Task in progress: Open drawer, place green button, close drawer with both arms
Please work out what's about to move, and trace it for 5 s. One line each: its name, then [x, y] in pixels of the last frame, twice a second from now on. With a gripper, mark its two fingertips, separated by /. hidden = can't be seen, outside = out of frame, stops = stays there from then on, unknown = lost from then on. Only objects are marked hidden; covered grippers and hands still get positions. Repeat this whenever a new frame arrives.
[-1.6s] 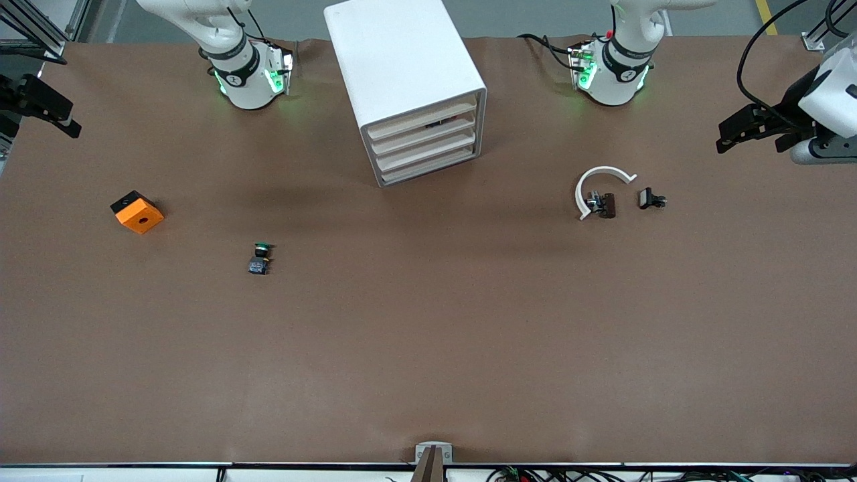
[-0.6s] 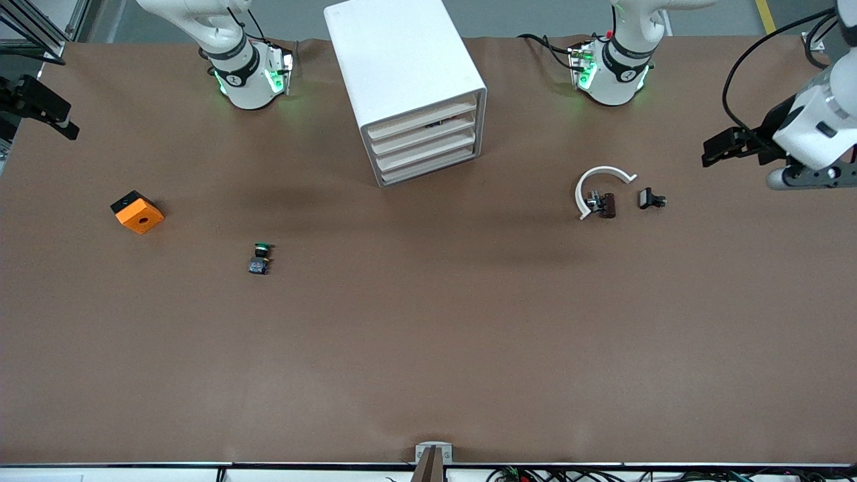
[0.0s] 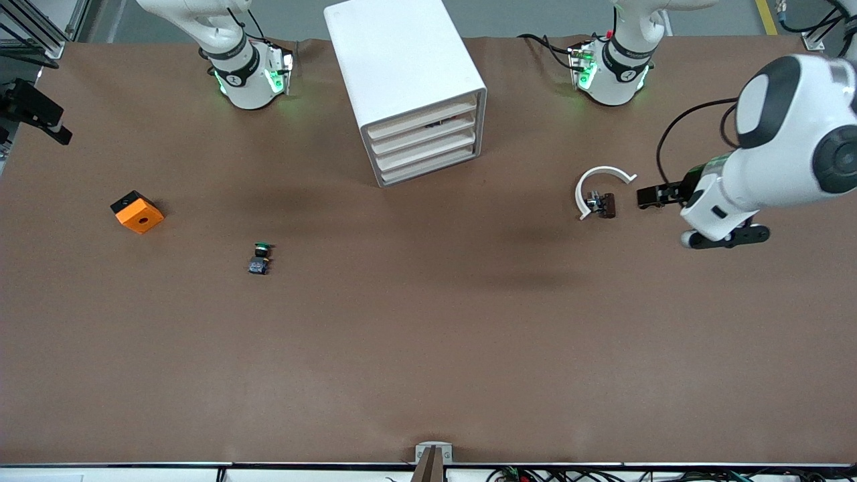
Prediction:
robot's left gripper: [641, 199]/[686, 194] [591, 222]/[631, 210] [557, 230]/[592, 211] [535, 230]/[560, 203] [521, 206]/[536, 177] [504, 193]/[513, 166] [492, 190]/[496, 166] [485, 184]/[485, 164] [476, 176]/[475, 157] [467, 166]/[466, 146] [458, 150]/[457, 138]
robot's right gripper: [8, 139]/[67, 140] [40, 175]/[94, 177] [61, 213]/[110, 216] [98, 222]/[145, 228] [158, 236]/[198, 244] [206, 251]/[243, 260] [226, 260]/[260, 268] [234, 258]/[267, 266] [239, 254]/[272, 262] [249, 256]/[278, 262] [258, 260]/[272, 262]

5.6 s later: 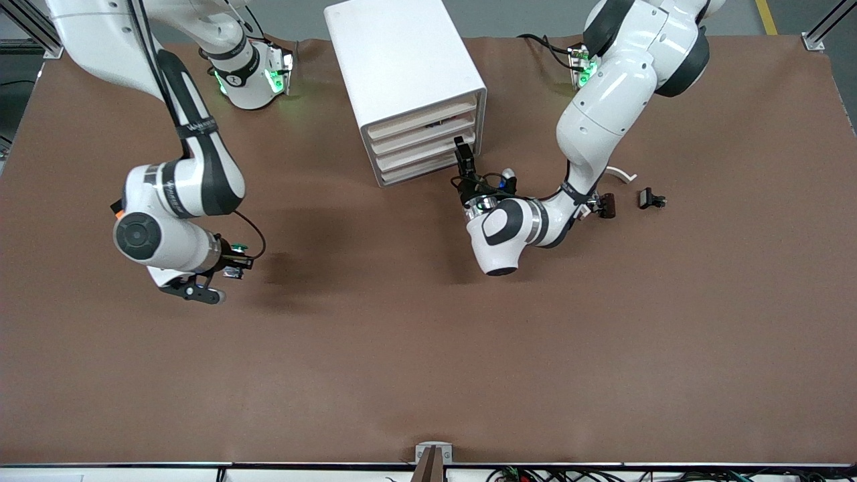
green push button: [236, 261] [187, 236] [147, 212] [172, 209] [199, 198] [230, 175] [308, 161] [370, 163] [408, 165] [437, 166] [459, 167]
white drawer: [416, 119] [417, 119] [418, 122] [423, 135] [427, 146] [430, 154] [433, 163] [437, 172] stops
robot's left gripper: [457, 148]/[456, 136] [454, 141]/[453, 135] [456, 143]/[455, 140] [462, 155]/[462, 152] [467, 165]/[466, 162] [472, 175]/[471, 172] [477, 184]/[476, 181] [481, 192]/[481, 188] [485, 196]/[485, 190] [488, 205]/[486, 186] [491, 211]/[491, 190]
robot's right gripper: [230, 259]/[246, 262] [184, 231]/[202, 237] [146, 209]/[166, 216] [175, 203]/[193, 213] [193, 203]/[210, 214] [228, 171]/[239, 188] [304, 152]/[310, 171] [372, 152]/[377, 169] [412, 171]/[418, 187] [446, 166]/[452, 181] [461, 161]/[465, 175]

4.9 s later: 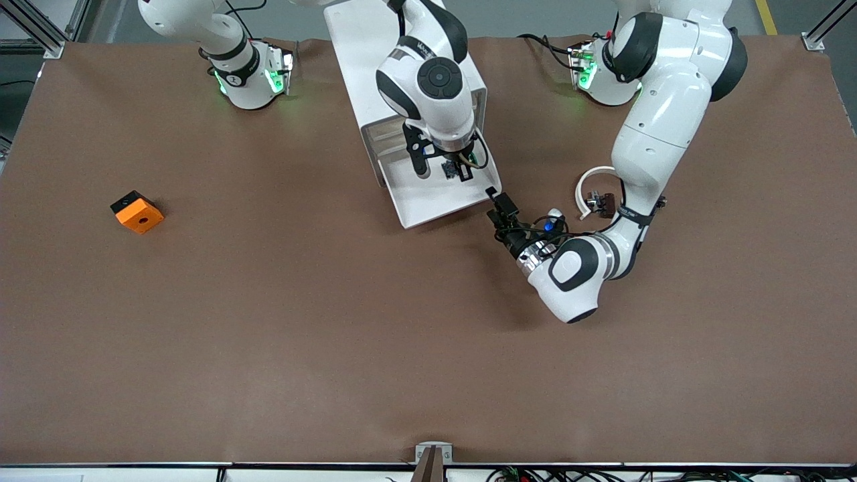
robot's left gripper: [489, 209]/[488, 188] [501, 217]/[507, 190] [513, 244]/[528, 212] [507, 270]/[529, 240] [497, 284]/[524, 259] [498, 283]/[528, 261] [472, 271]/[505, 252] [445, 246]/[478, 232] [440, 237]/[473, 224] [431, 222]/[464, 212] [426, 214]/[459, 205]
robot's right gripper: [459, 162]/[464, 176] [465, 165]/[469, 179] [464, 167]/[468, 181] [466, 160]/[473, 183] [446, 172]/[458, 207] [360, 206]/[383, 241] [248, 226]/[285, 250] [144, 233]/[191, 240] [97, 211]/[149, 213] [81, 205]/[136, 208] [66, 183]/[123, 186]

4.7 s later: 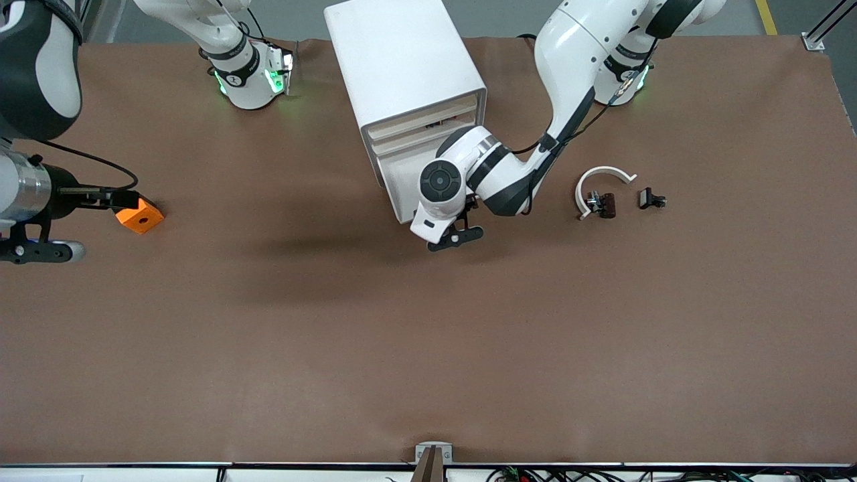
white drawer: [435, 169] [431, 157] [426, 146] [423, 137] [420, 129] [418, 122] stops
robot's left gripper: [429, 219]/[462, 209] [424, 211]/[457, 202] [413, 197]/[445, 185] [408, 190]/[438, 176] [402, 180]/[432, 165] [399, 171]/[429, 155] [403, 179]/[432, 162] [444, 227]/[475, 210] [497, 249]/[532, 236] [550, 252]/[590, 245] [589, 234]/[632, 233]
robot's right gripper: [79, 200]/[134, 203] [56, 167]/[114, 170] [40, 162]/[100, 162] [22, 159]/[82, 158] [15, 158]/[75, 157] [13, 154]/[70, 153] [9, 137]/[65, 136] [33, 138]/[88, 139] [27, 140]/[83, 141] stops

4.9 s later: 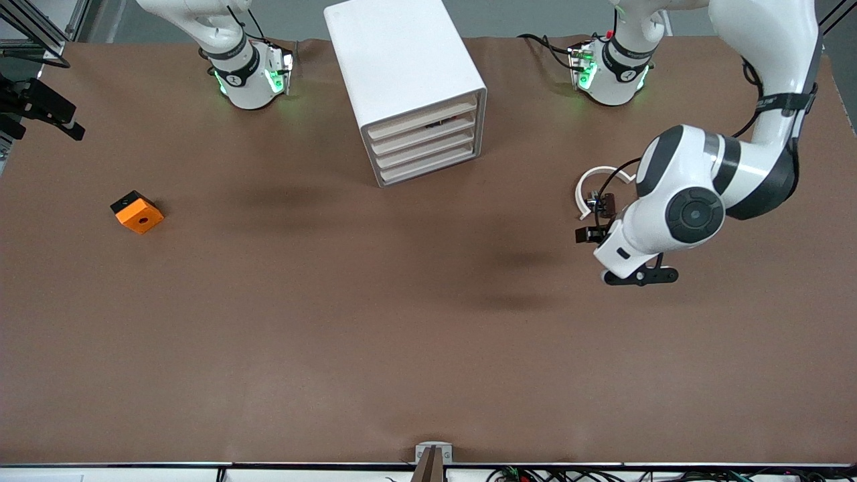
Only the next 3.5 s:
robot's left gripper: [585, 238]/[627, 235] [617, 215]/[662, 216] [649, 191]/[696, 193] [679, 153]/[729, 155] [706, 150]/[759, 151] [716, 177]/[772, 178] [723, 166]/[781, 166] [723, 164]/[780, 164]

